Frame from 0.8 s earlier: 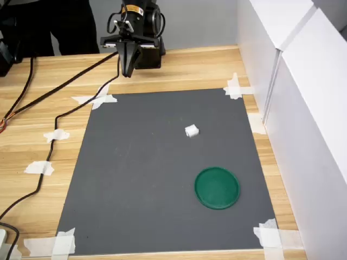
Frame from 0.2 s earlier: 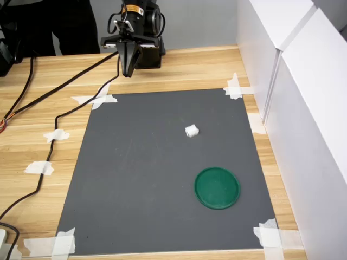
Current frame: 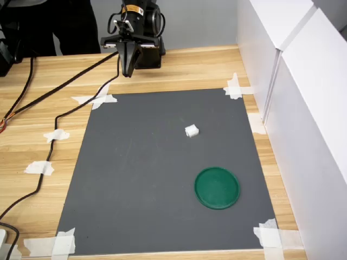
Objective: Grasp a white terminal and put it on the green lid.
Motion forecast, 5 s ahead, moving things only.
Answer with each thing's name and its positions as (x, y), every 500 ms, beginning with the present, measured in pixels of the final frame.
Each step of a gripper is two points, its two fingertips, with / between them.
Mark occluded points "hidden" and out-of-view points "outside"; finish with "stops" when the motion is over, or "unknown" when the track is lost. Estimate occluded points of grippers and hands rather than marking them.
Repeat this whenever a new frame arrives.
gripper: (129, 77)/(129, 77) (126, 74)/(126, 74) (111, 54)/(111, 54) (117, 68)/(116, 68) (146, 69)/(114, 79) (197, 75)/(169, 92) (213, 108)/(185, 121) (218, 119)/(191, 132) (219, 121)/(191, 134) (216, 115)/(188, 128) (199, 116)/(170, 127)

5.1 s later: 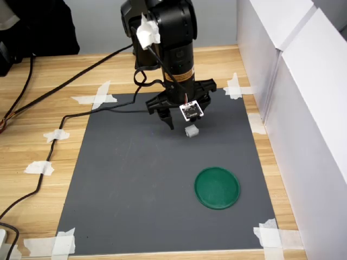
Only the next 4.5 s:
white terminal block: (192, 131) (192, 131) (191, 131) (190, 135) (203, 150) (215, 179) (214, 193) (214, 199) stops
gripper: (199, 116)/(170, 127) (202, 122)/(174, 134) (202, 126)/(175, 138) (193, 130)/(181, 136) (214, 149)/(199, 156) (221, 173)/(207, 181) (227, 176)/(206, 188) (226, 149)/(204, 160) (122, 79)/(121, 79) (121, 59)/(121, 59)

